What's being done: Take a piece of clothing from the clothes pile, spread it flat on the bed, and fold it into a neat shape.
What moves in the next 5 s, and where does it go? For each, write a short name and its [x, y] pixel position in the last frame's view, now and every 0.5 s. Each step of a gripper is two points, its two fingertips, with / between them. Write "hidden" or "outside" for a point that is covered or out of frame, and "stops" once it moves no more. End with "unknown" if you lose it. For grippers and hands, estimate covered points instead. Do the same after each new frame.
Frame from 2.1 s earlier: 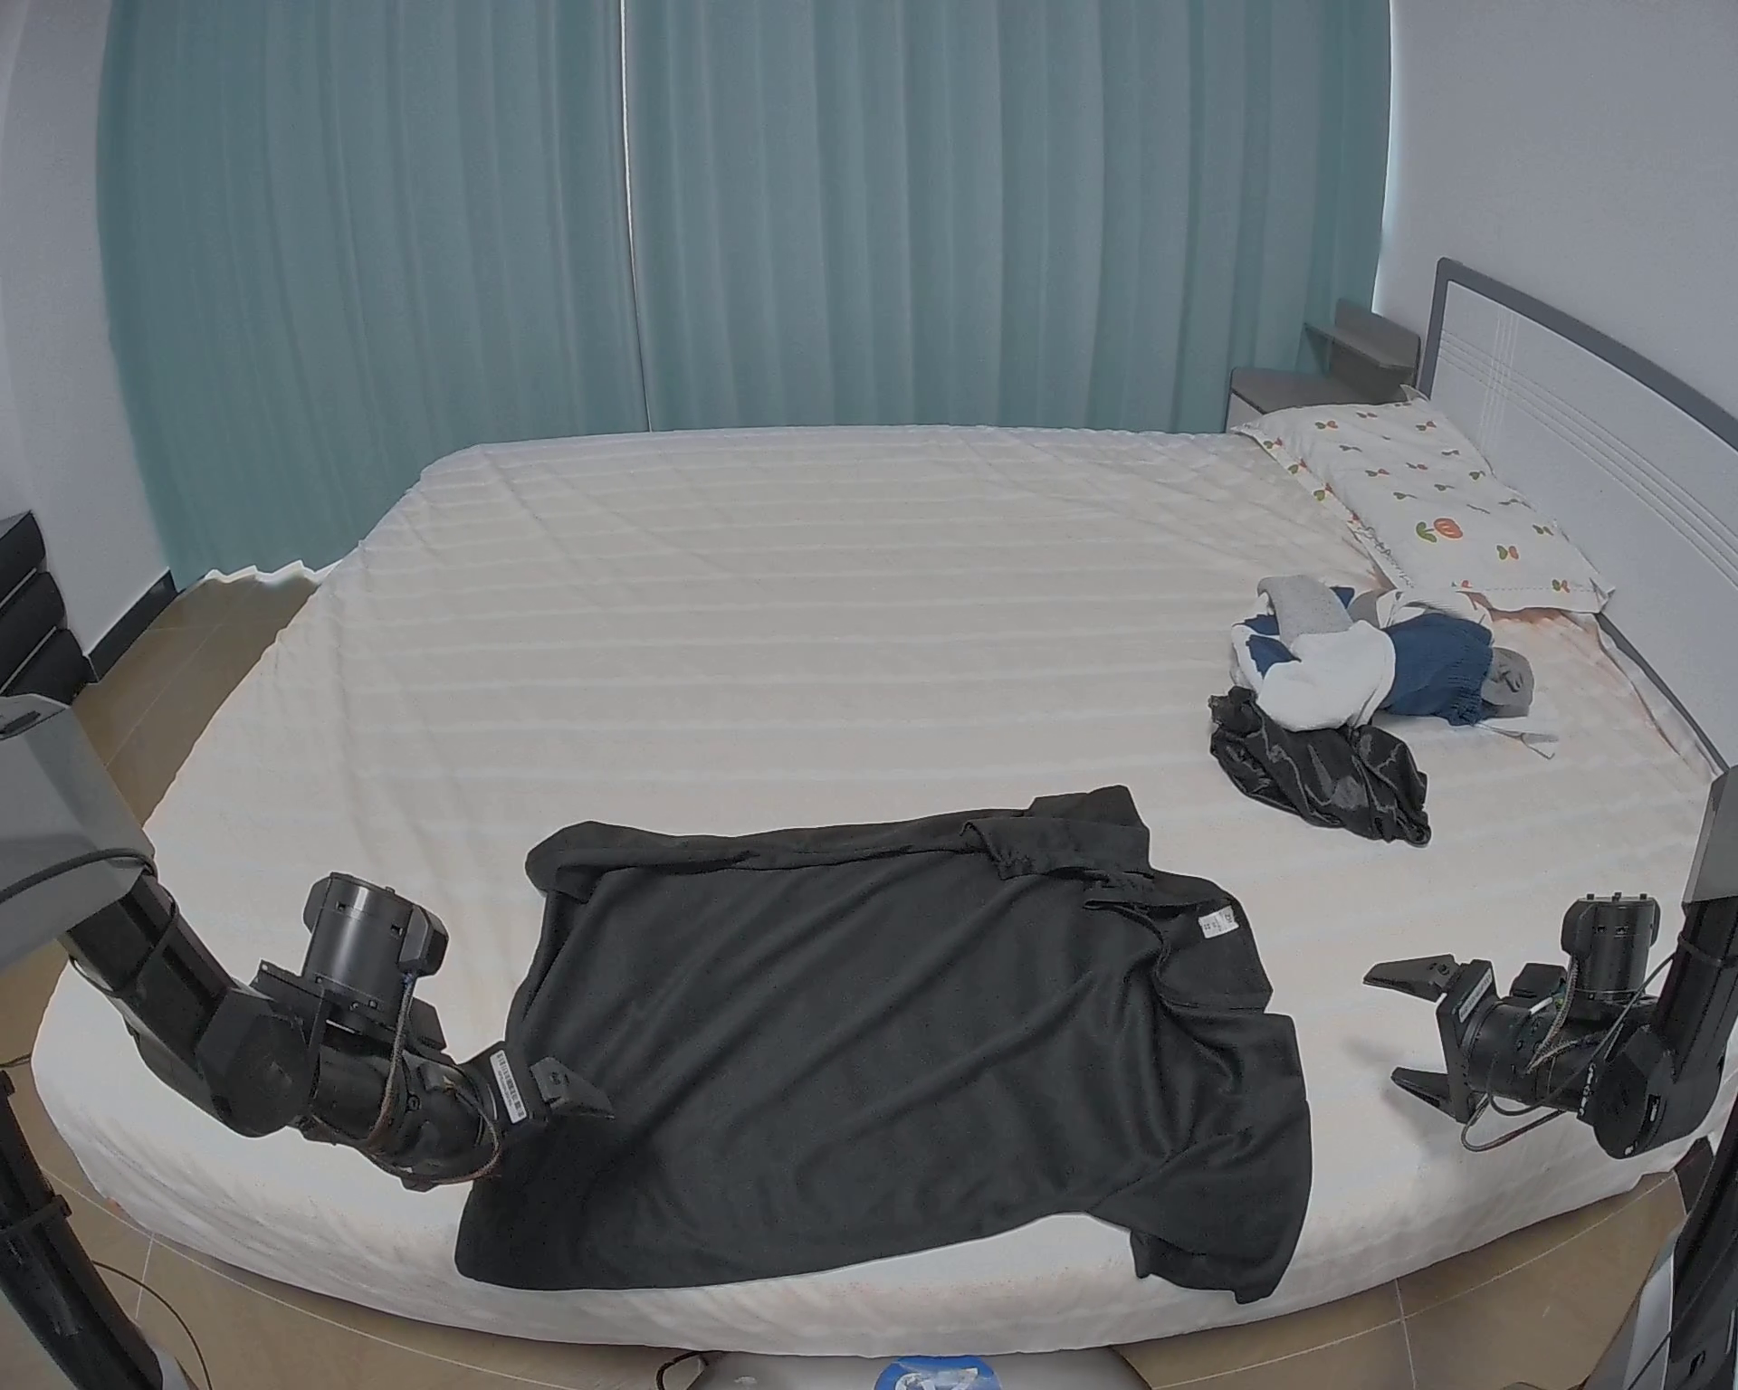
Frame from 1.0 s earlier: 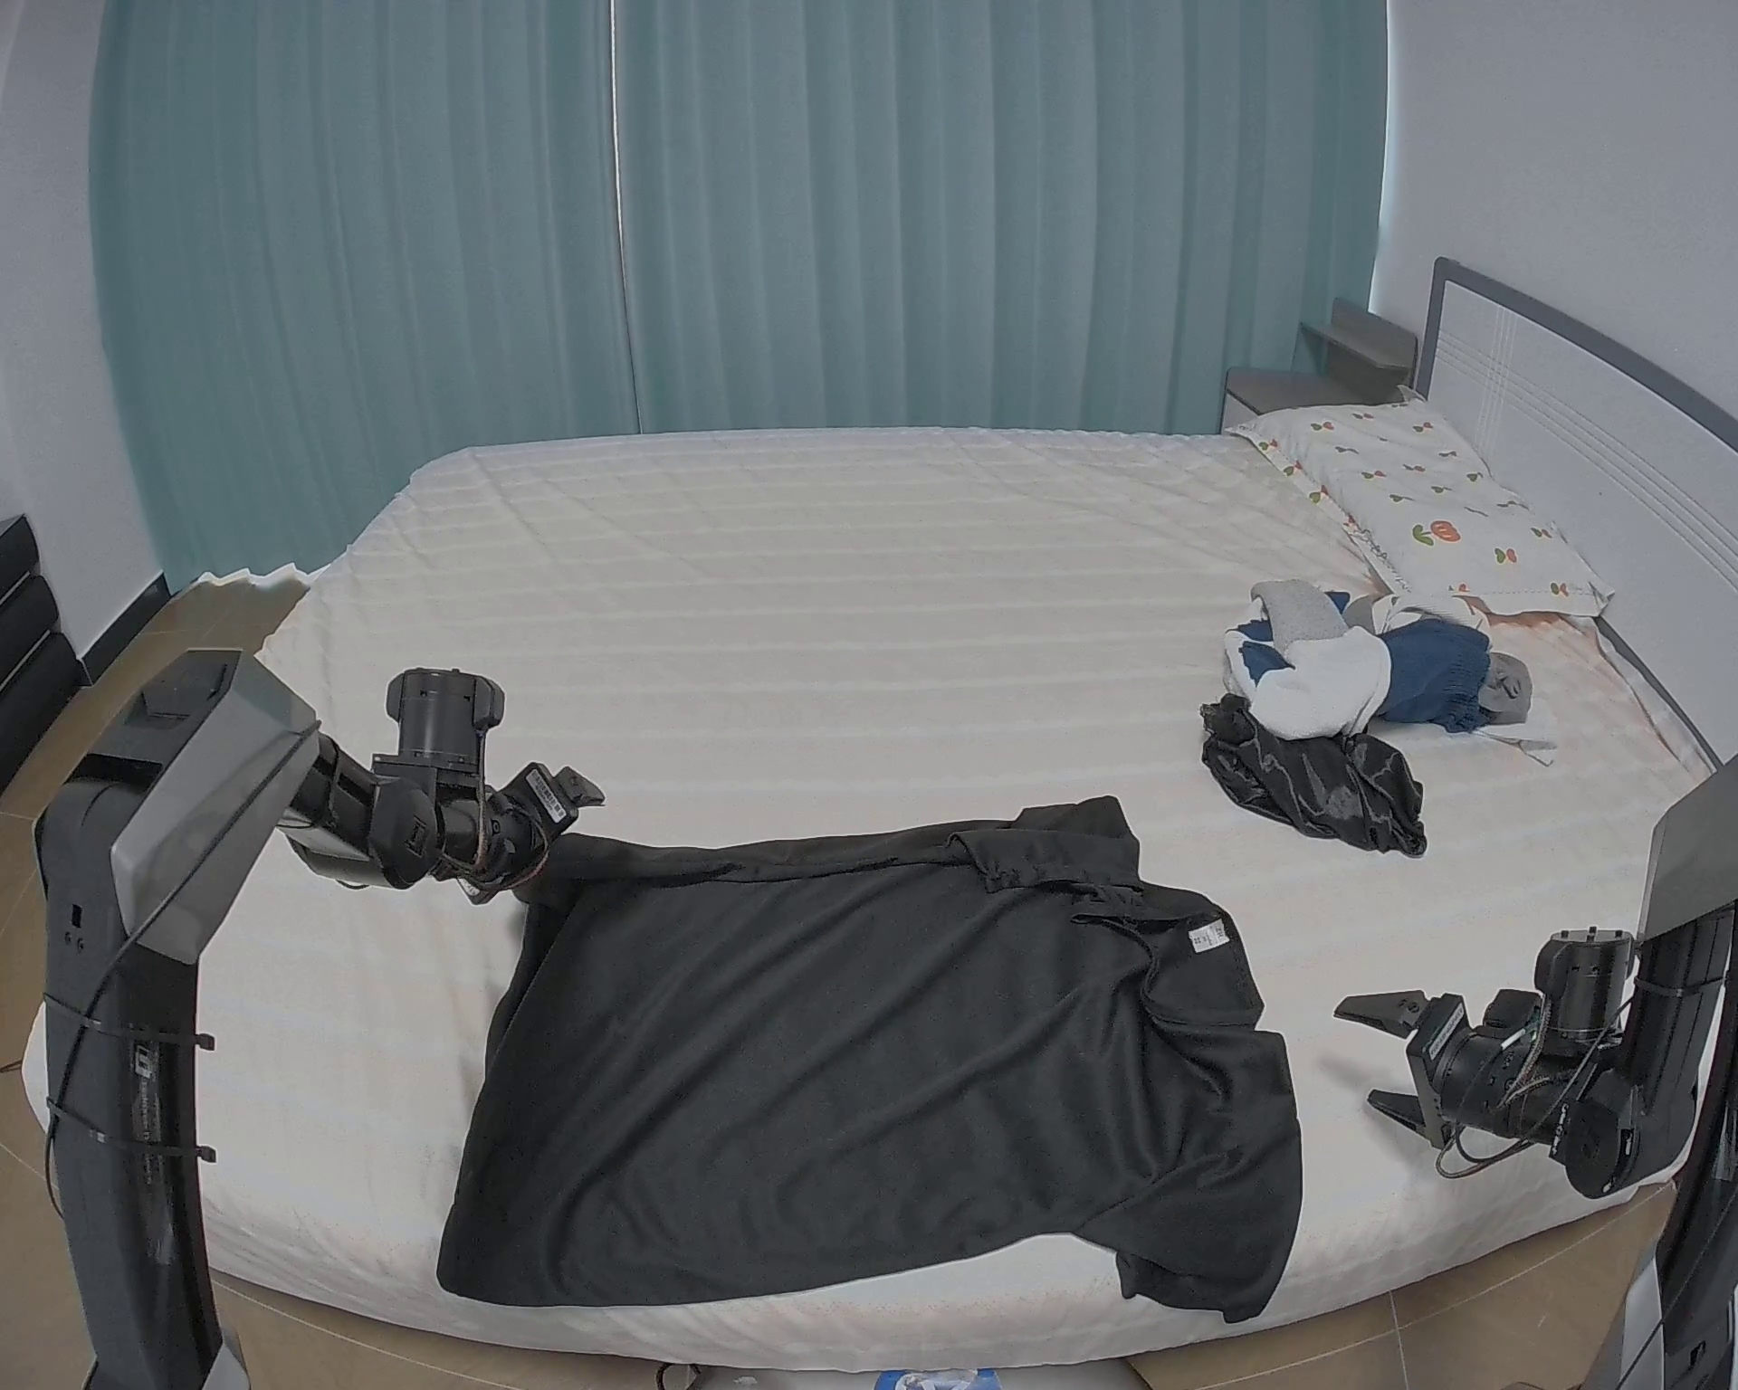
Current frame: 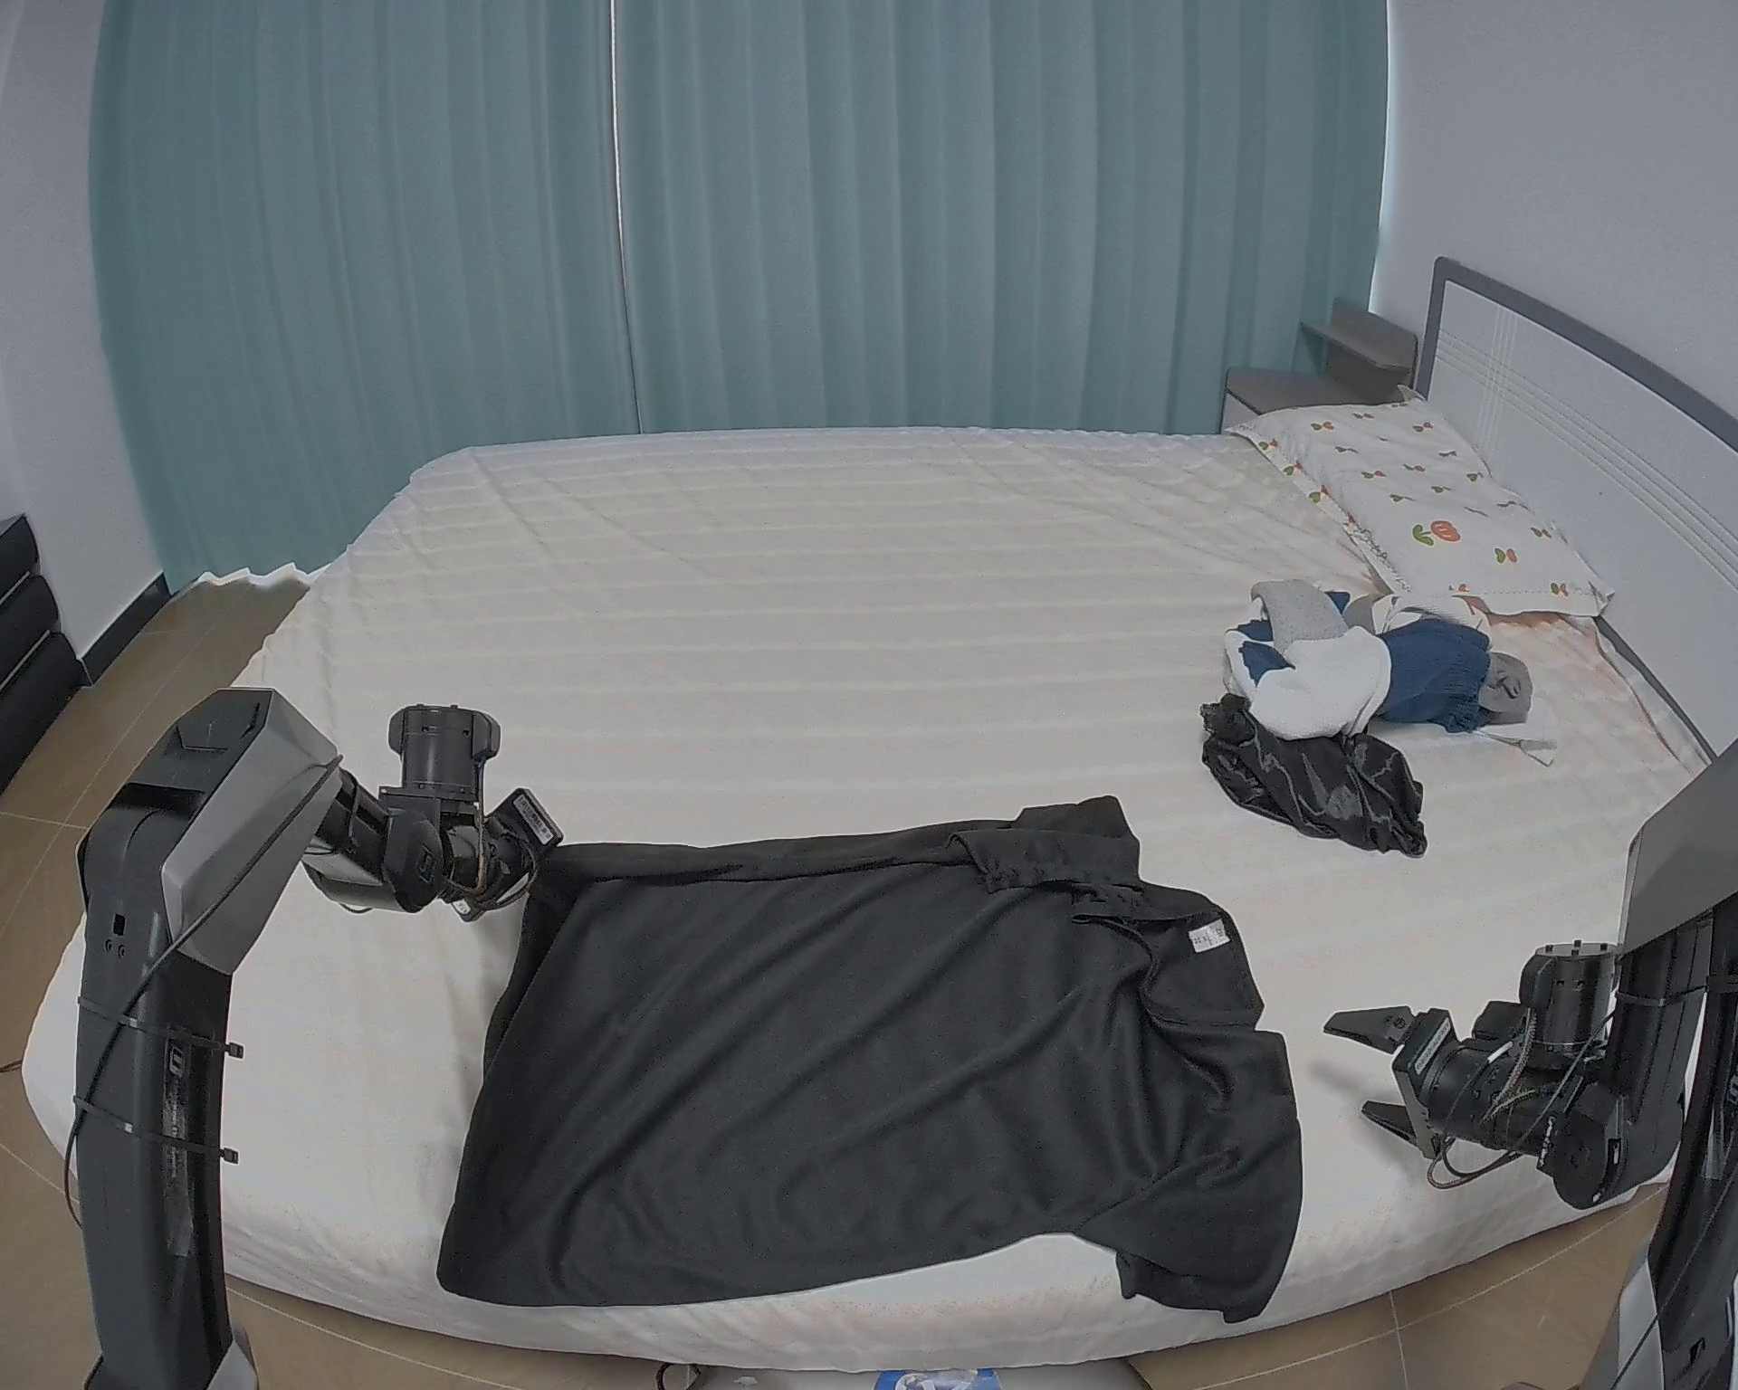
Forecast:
black T-shirt: [877, 1067] [866, 1061] [861, 1059] [861, 1059] [889, 1059] [922, 1062] stops
robot's left gripper: [533, 855]/[539, 849] [514, 795]/[518, 791] [485, 846]/[546, 771] [489, 865]/[538, 778] stops
robot's right gripper: [1335, 1016]/[1370, 1097] [1335, 1015]/[1370, 1096] [1347, 934]/[1385, 1016] [1203, 843]/[1267, 924] [1124, 866]/[1200, 935] [1143, 857]/[1215, 926] [1179, 855]/[1240, 917] [1277, 856]/[1280, 860] [1279, 828]/[1325, 888] [1229, 828]/[1303, 886] [1188, 901]/[1272, 934]

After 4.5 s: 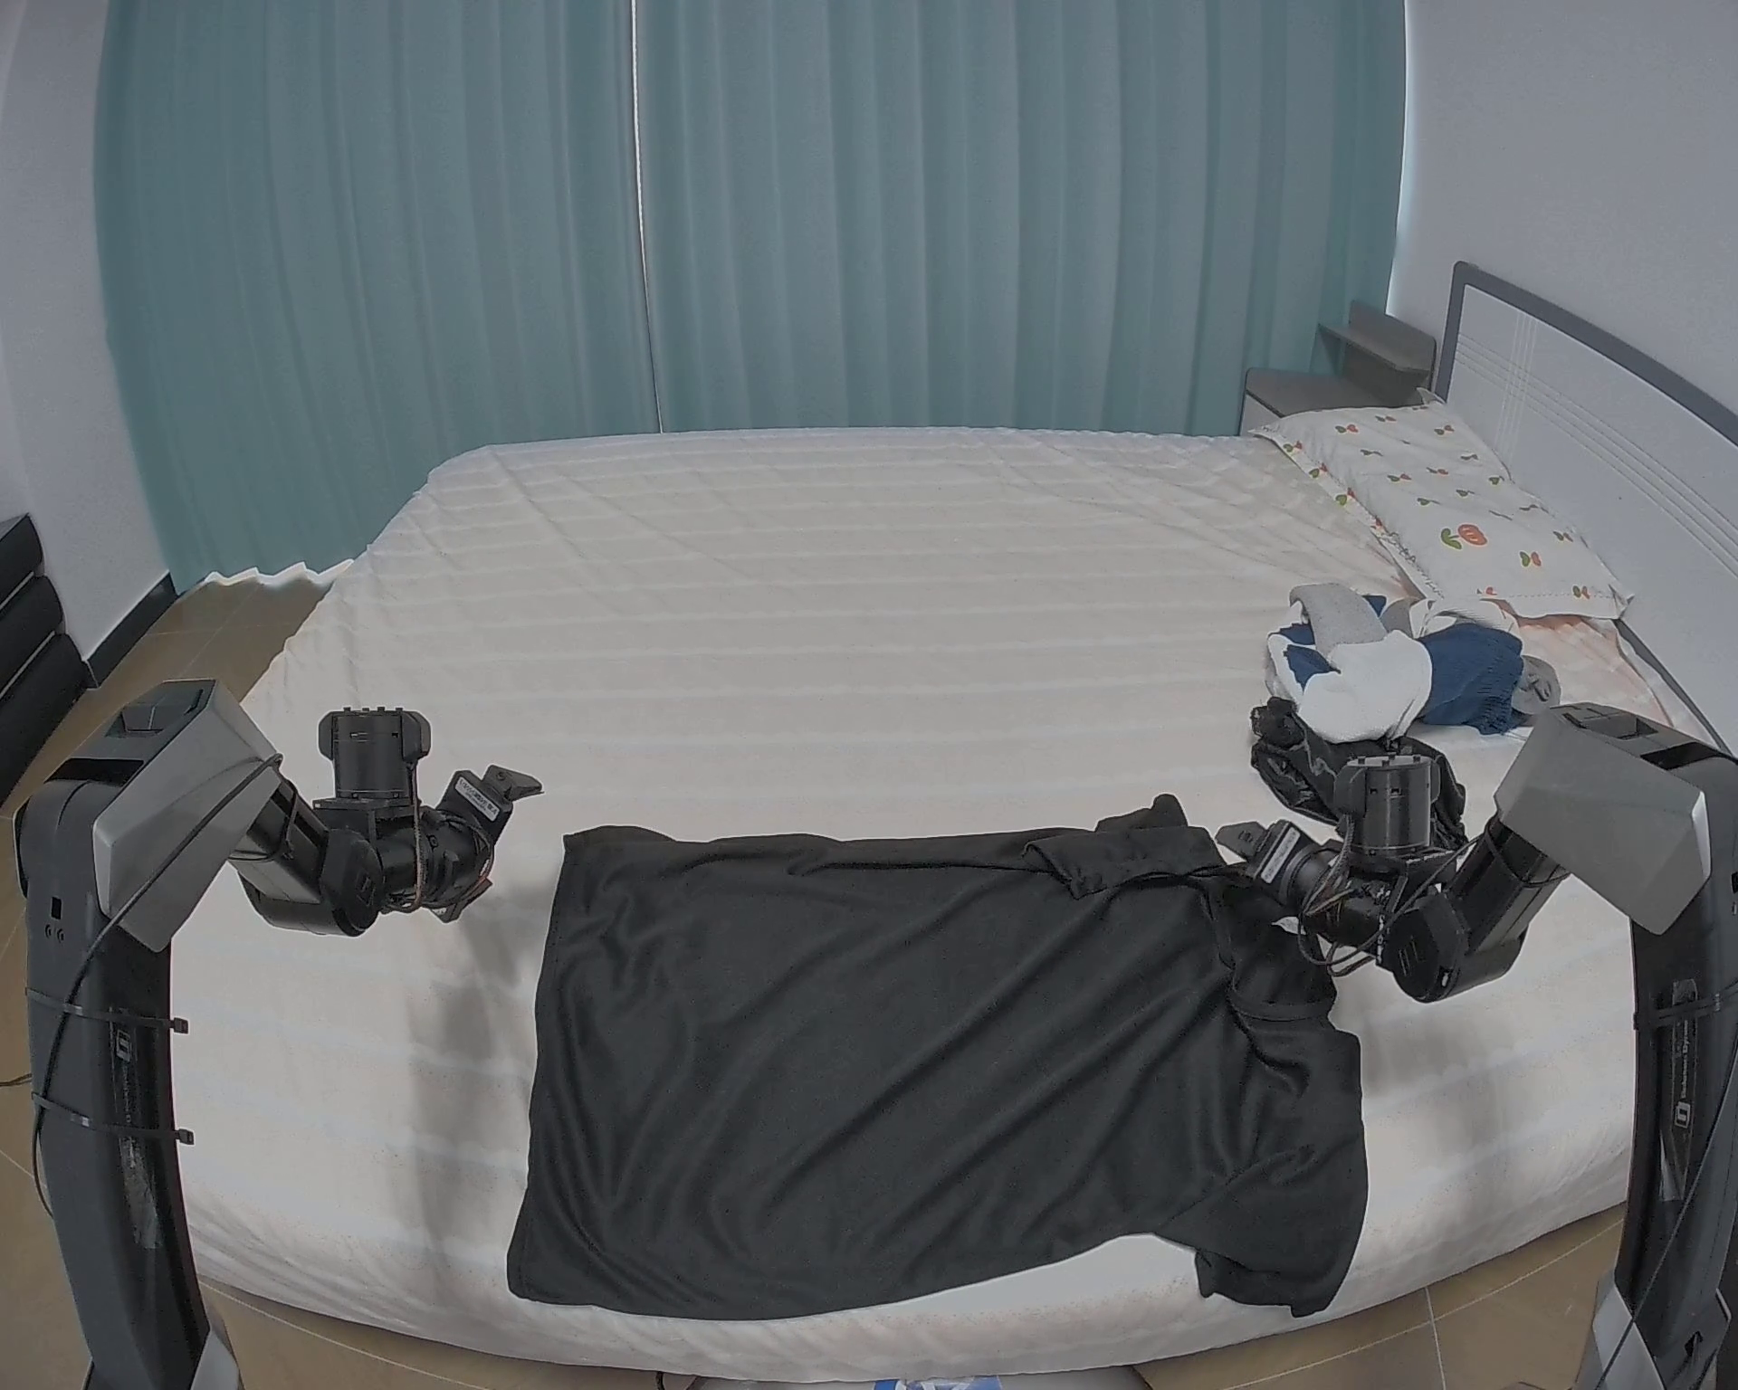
robot's right gripper: [1229, 828]/[1303, 886] [1188, 901]/[1272, 934] [1236, 896]/[1240, 898] [1197, 856]/[1277, 895] [1110, 781]/[1195, 832] [1084, 793]/[1164, 855] [1101, 818]/[1178, 880] [1108, 823]/[1186, 887] [1138, 796]/[1143, 800] [1132, 689]/[1136, 693] [1083, 678]/[1158, 733]

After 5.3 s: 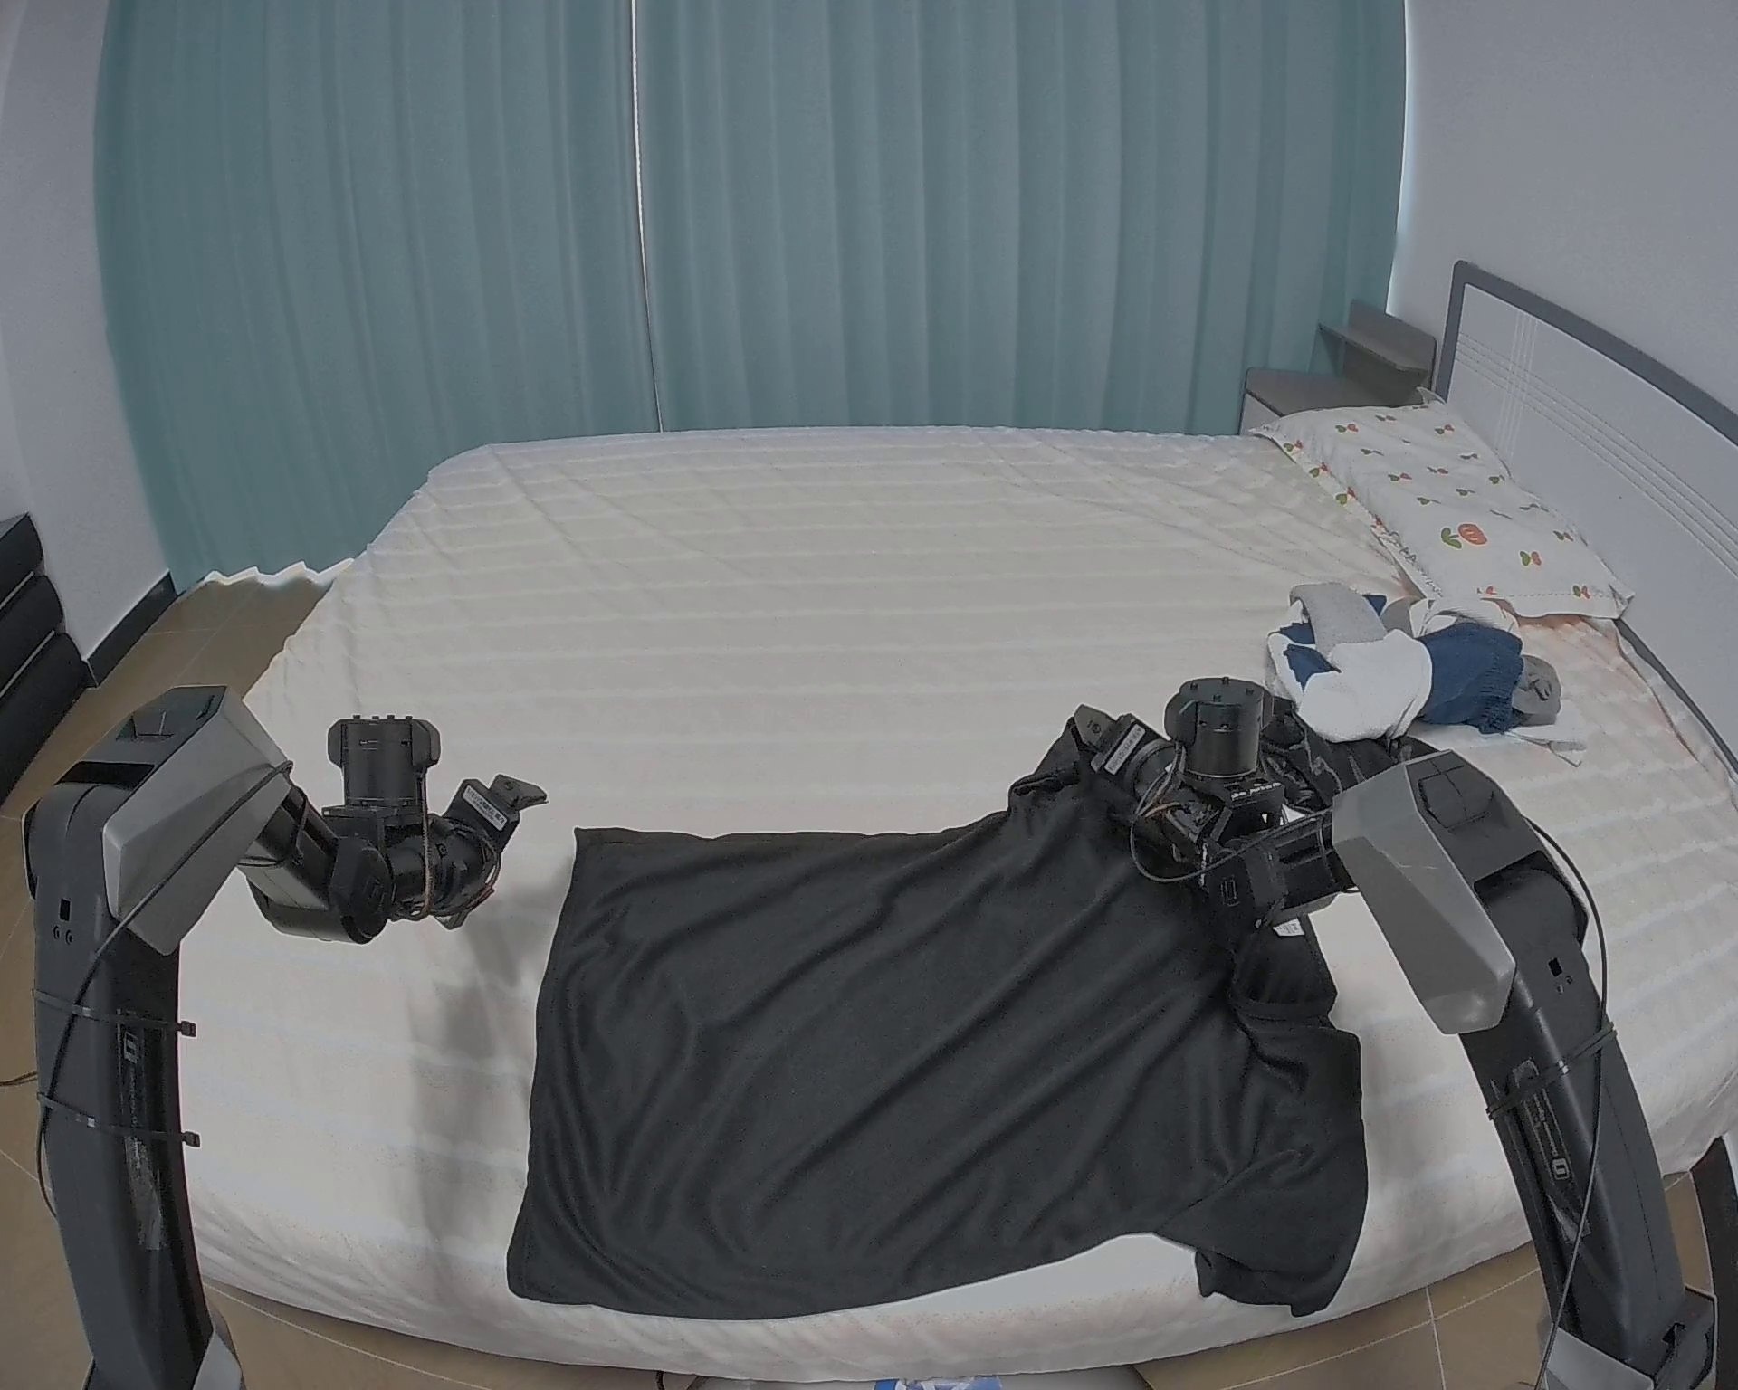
robot's left gripper: [491, 885]/[541, 797] [528, 839]/[583, 755] [570, 833]/[637, 764] [567, 841]/[642, 781] [580, 847]/[652, 799] [562, 797]/[567, 794] [535, 785]/[540, 781] [514, 798]/[548, 770] [508, 841]/[573, 773] stops
robot's right gripper: [1093, 704]/[1168, 758] [1133, 751]/[1212, 805] [1165, 755]/[1244, 809] [1162, 758]/[1241, 812] [1158, 758]/[1238, 811] [1164, 752]/[1243, 807] [1169, 750]/[1248, 804] [1171, 749]/[1248, 804] [1201, 766]/[1278, 821] [1192, 808]/[1268, 863] [1198, 819]/[1244, 851]

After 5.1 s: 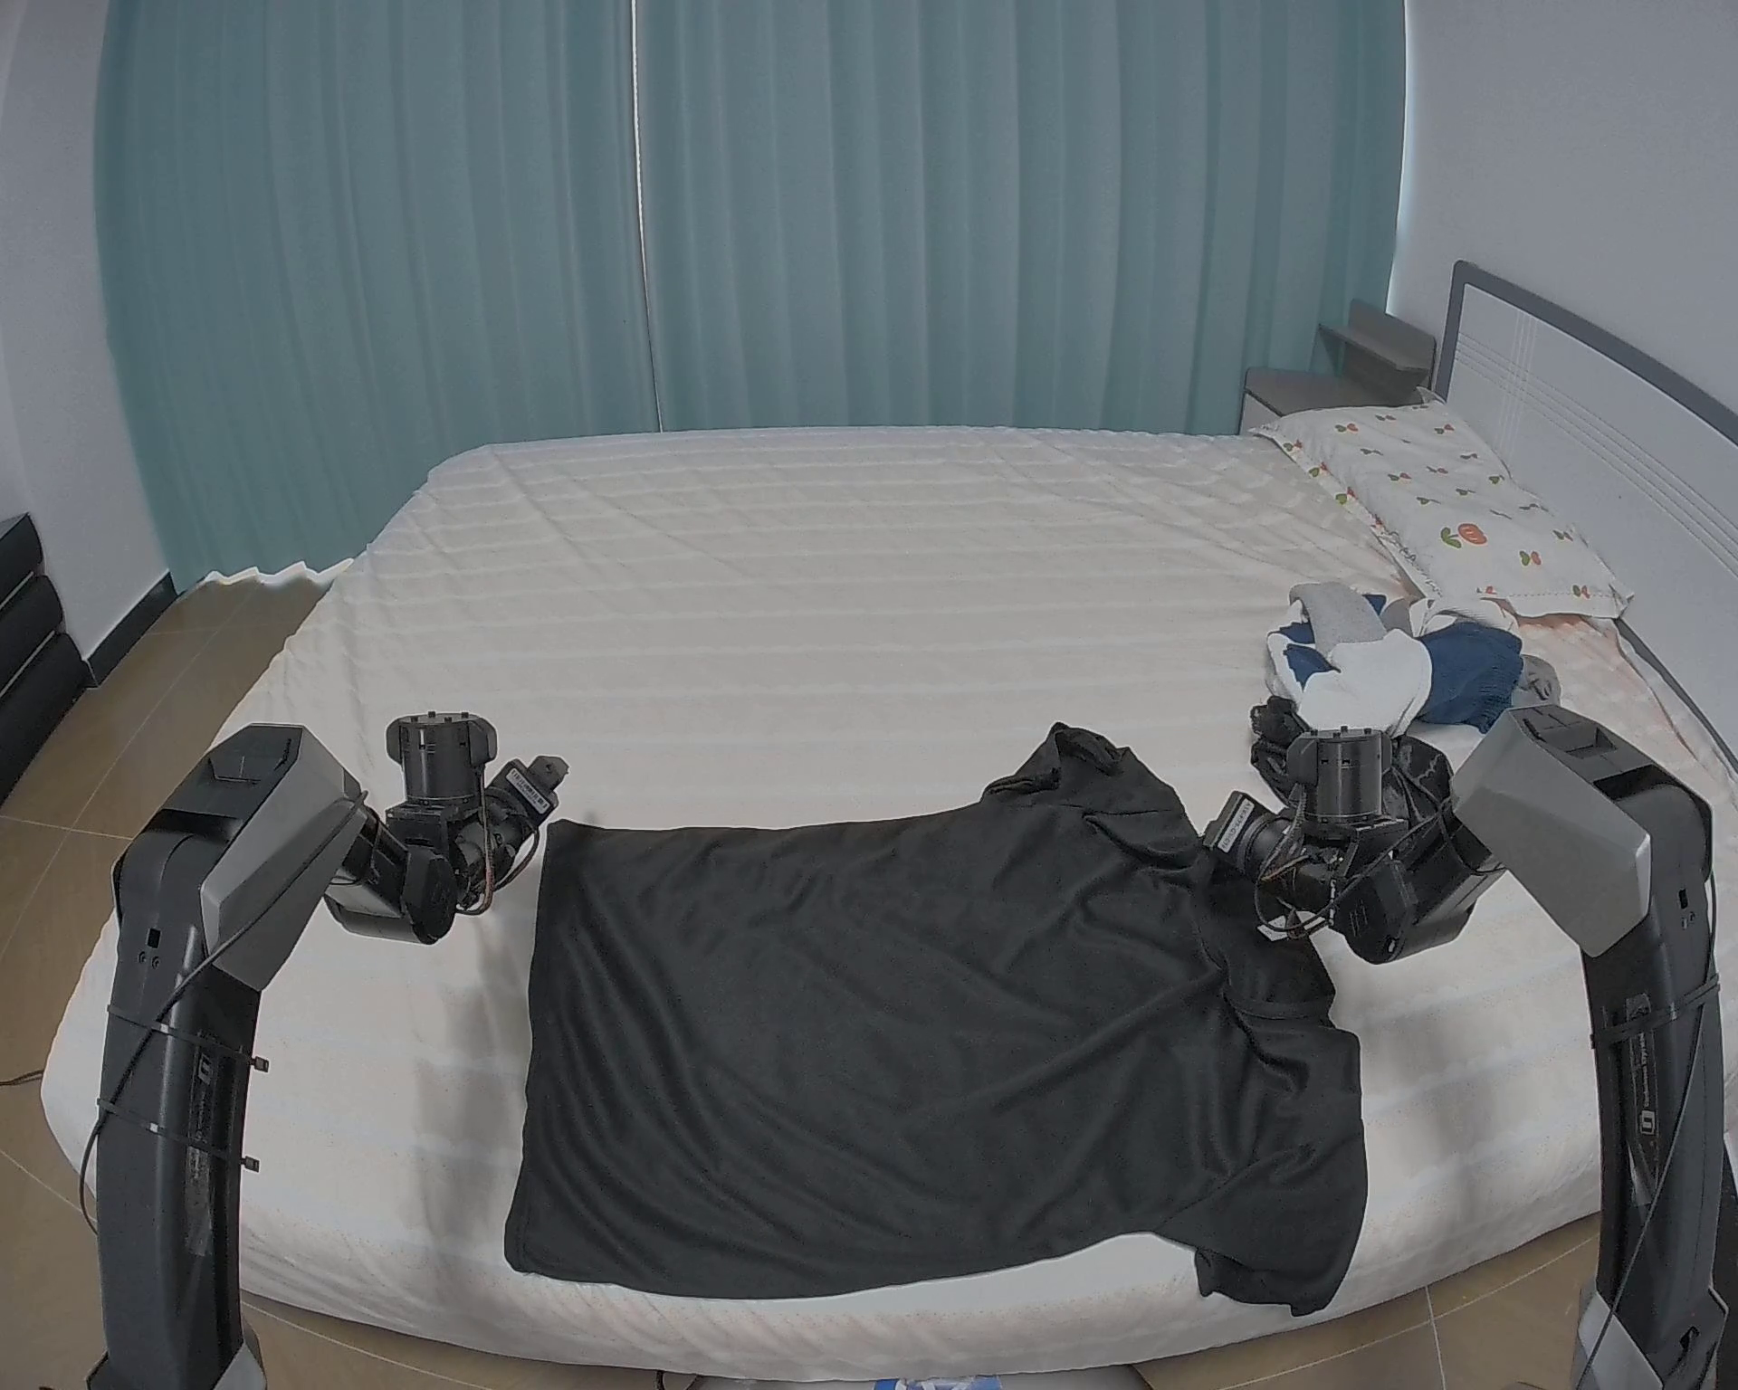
robot's right gripper: [1214, 819]/[1232, 832] [1227, 797]/[1231, 800] [1207, 773]/[1279, 828] [1195, 874]/[1275, 896] [1206, 934]/[1290, 939] [1265, 961]/[1269, 961] [1261, 966]/[1294, 967] [1272, 904]/[1346, 927] [1292, 928]/[1307, 933] [1319, 925]/[1323, 926] [1352, 929]/[1356, 931]

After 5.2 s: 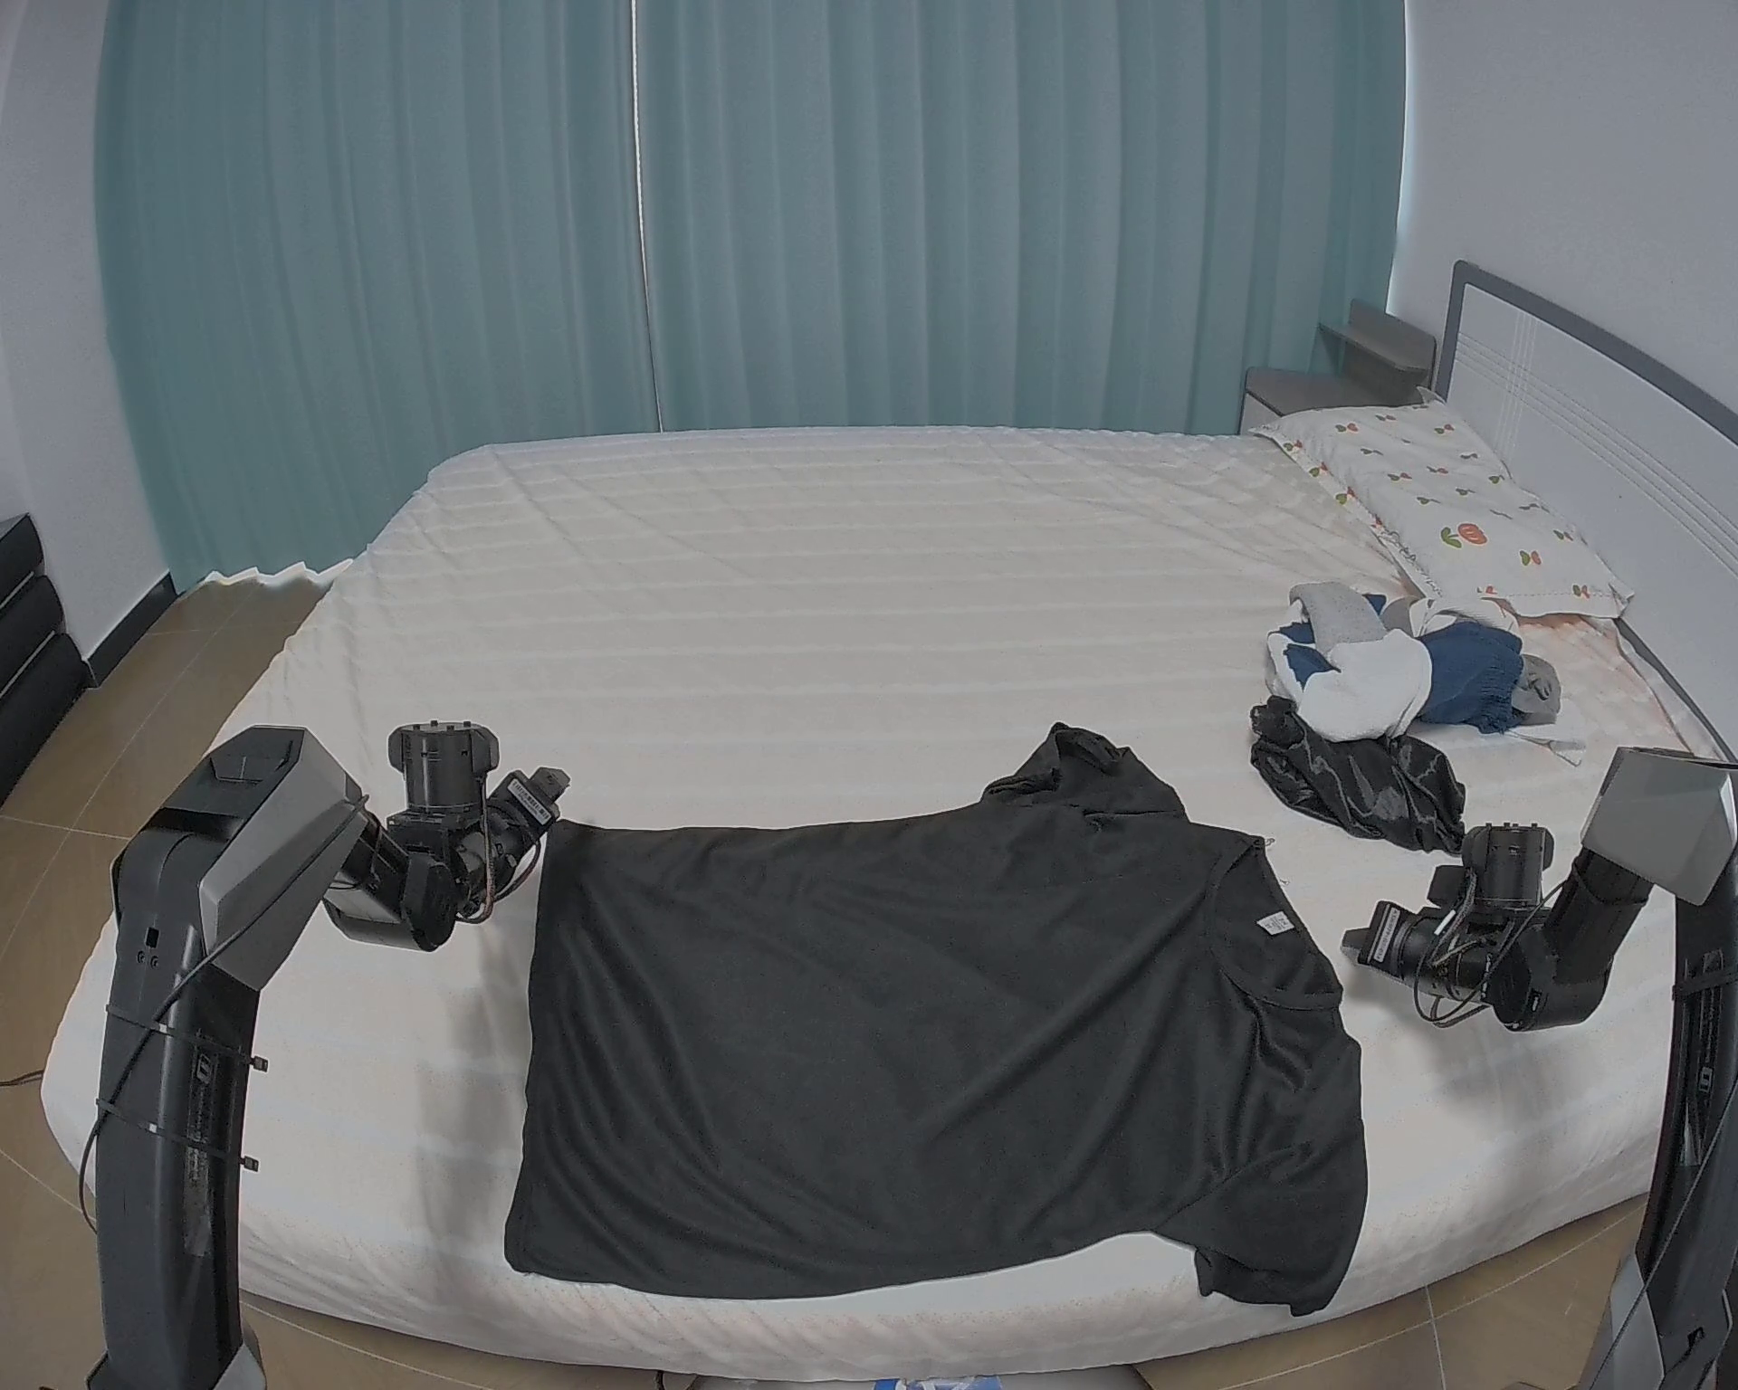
black T-shirt: [931, 1037] [935, 1007] [938, 976] [940, 951] [940, 945] [937, 944] [931, 943] [929, 937] stops
robot's left gripper: [499, 852]/[562, 780] [497, 848]/[560, 770] [491, 998]/[560, 920] [505, 1135]/[601, 1088] [511, 1142]/[619, 1114] [558, 1127]/[565, 1126] [514, 1127]/[520, 1125] [519, 1120]/[525, 1118] [537, 1100]/[543, 1097] stops
robot's right gripper: [1351, 928]/[1360, 933] [1334, 939]/[1400, 985] [1333, 956]/[1390, 1013] [1332, 1022]/[1382, 1086] [1331, 1029]/[1382, 1094] [1318, 1049]/[1372, 1105] [1293, 1010]/[1350, 1058] [1289, 991]/[1300, 1000] [1289, 938]/[1297, 944] [1297, 952]/[1354, 992] [1253, 1045]/[1316, 1066]

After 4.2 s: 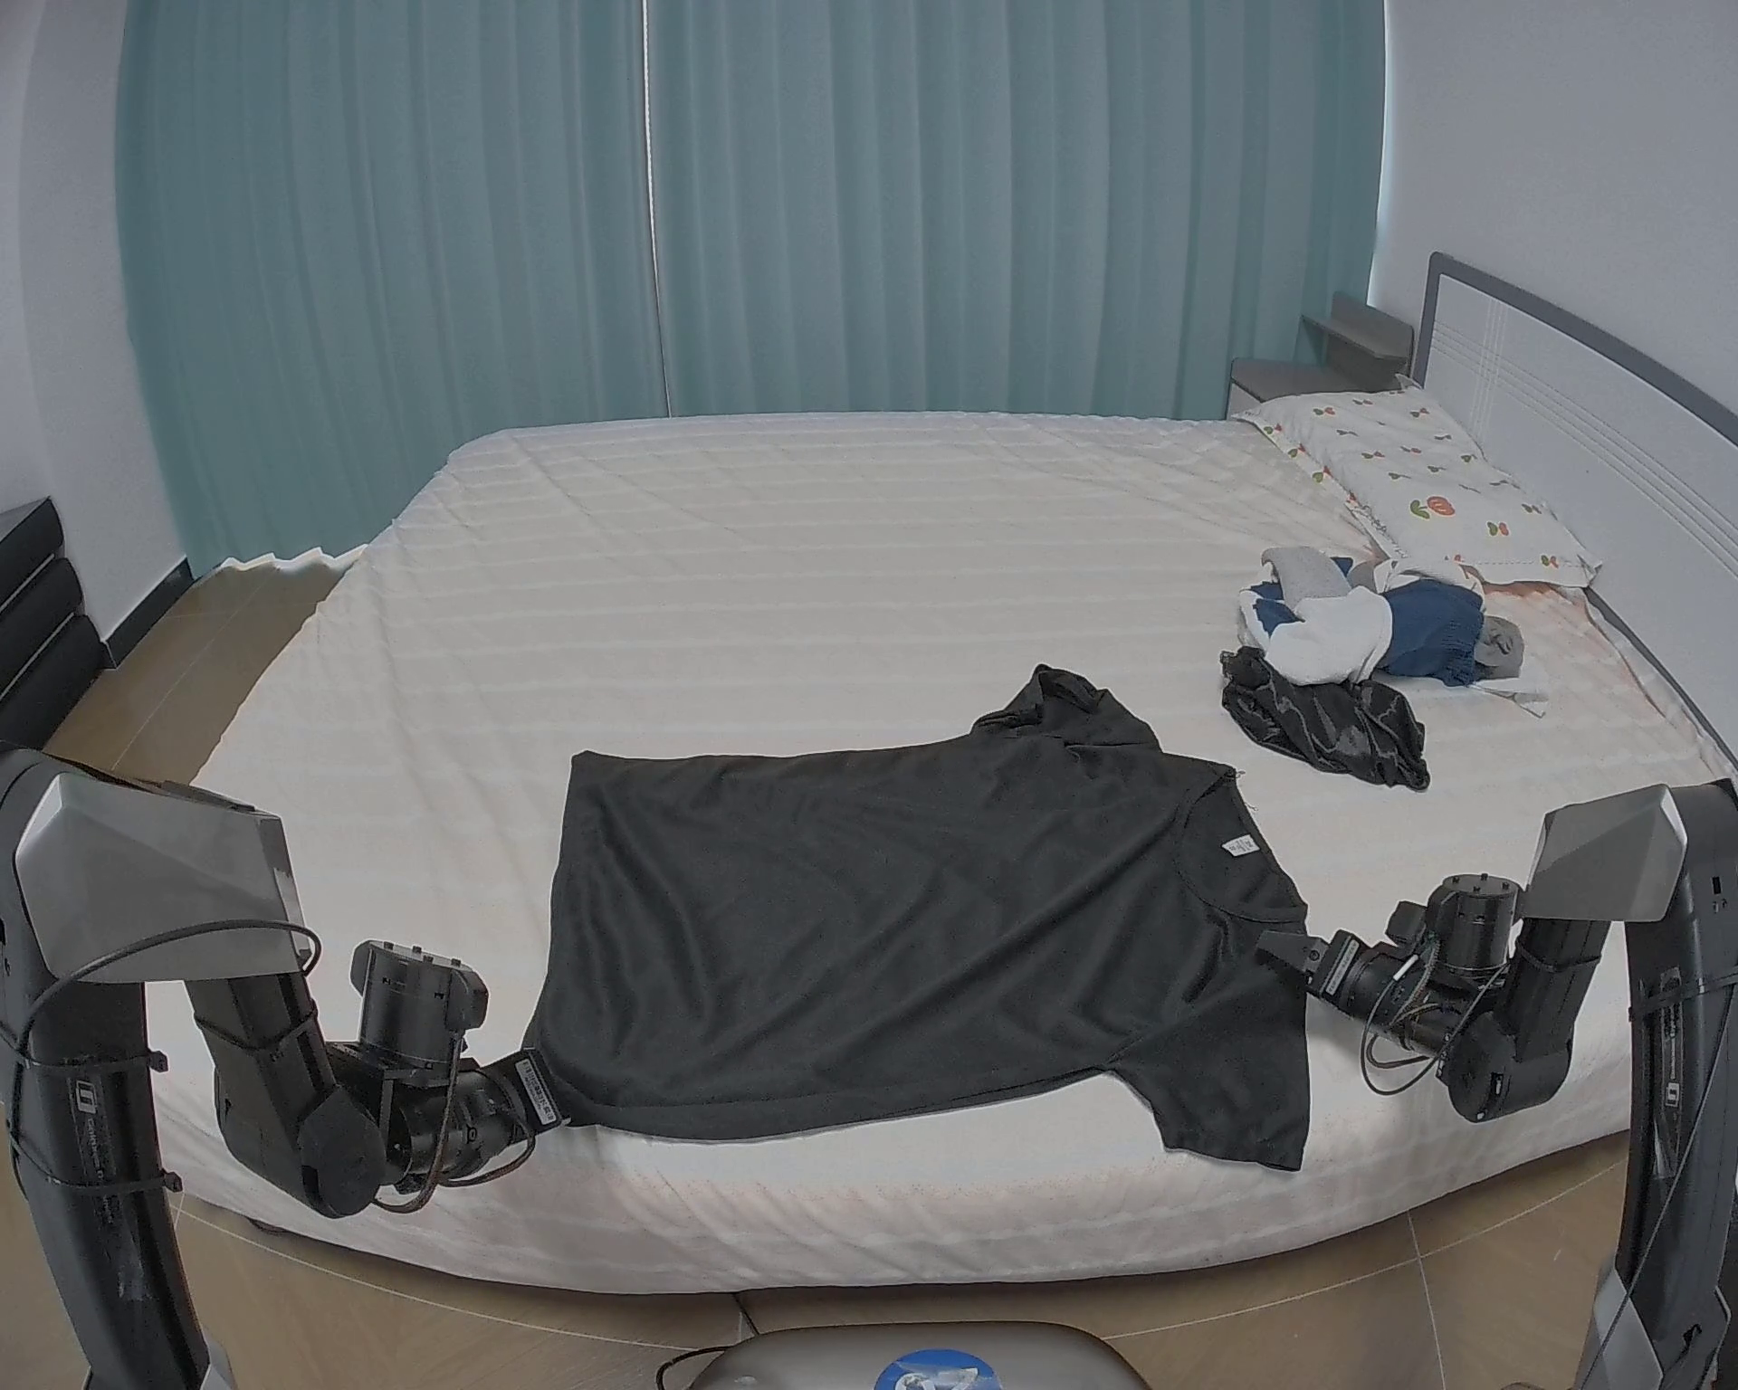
black T-shirt: [929, 929] [929, 929] [929, 929] [930, 936] [933, 948] [933, 957] [931, 963] [929, 969] [934, 969] [961, 972] [988, 986]
robot's left gripper: [541, 1098]/[547, 1096] [545, 1097]/[551, 1095] [546, 1097]/[551, 1095] [544, 1104]/[549, 1102] [520, 1120]/[526, 1119] [502, 1148]/[508, 1147] [510, 1170]/[517, 1169] [464, 1168]/[582, 1161] [471, 1112]/[580, 1077] [478, 1105]/[583, 1066] [498, 1104]/[602, 1060]
robot's right gripper: [1272, 929]/[1319, 962] [1287, 1001]/[1346, 1029] [1252, 1048]/[1309, 1066] [1303, 1080]/[1306, 1082] [1315, 1169]/[1319, 1170] [1322, 1187]/[1326, 1187] [1330, 1182]/[1335, 1182] [1300, 1147]/[1367, 1165] [1316, 1072]/[1355, 1128] [1321, 1059]/[1355, 1125] [1321, 1053]/[1357, 1117]

